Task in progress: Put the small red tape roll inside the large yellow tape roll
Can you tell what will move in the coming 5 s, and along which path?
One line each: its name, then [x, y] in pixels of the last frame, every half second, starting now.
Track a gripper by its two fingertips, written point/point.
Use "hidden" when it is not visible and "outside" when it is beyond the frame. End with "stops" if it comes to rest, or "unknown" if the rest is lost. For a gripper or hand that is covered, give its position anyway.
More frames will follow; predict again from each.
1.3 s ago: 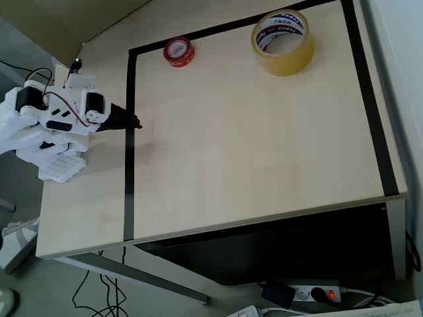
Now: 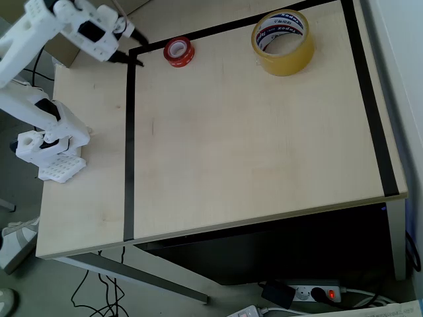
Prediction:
small red tape roll: [179, 52] [179, 52] [179, 52] [179, 52] [179, 52] [179, 52] [179, 52] [179, 56] [207, 25] [238, 22] [262, 27]
gripper: [144, 63]/[149, 55] [164, 37]/[172, 21] [169, 30]/[176, 13] [168, 40]/[177, 23] [171, 52]/[182, 36] [172, 49]/[182, 32] [177, 52]/[188, 36] [184, 52]/[187, 48] [215, 12]/[217, 6] outside [271, 18]/[272, 12]

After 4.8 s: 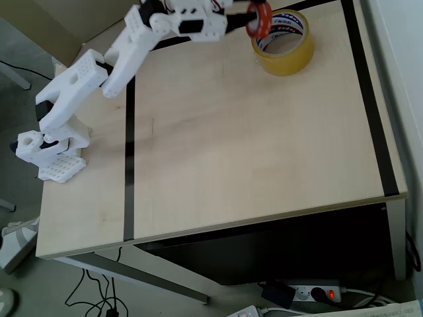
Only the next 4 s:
small red tape roll: [259, 19] [275, 38] [288, 46] stops
gripper: [266, 9]/[267, 3] [273, 25]/[276, 13] [262, 43]/[263, 40] [203, 48]/[203, 48] [125, 64]/[125, 64] [132, 96]/[132, 96] [142, 117]/[142, 117] [142, 132]/[142, 132] [142, 125]/[142, 125]

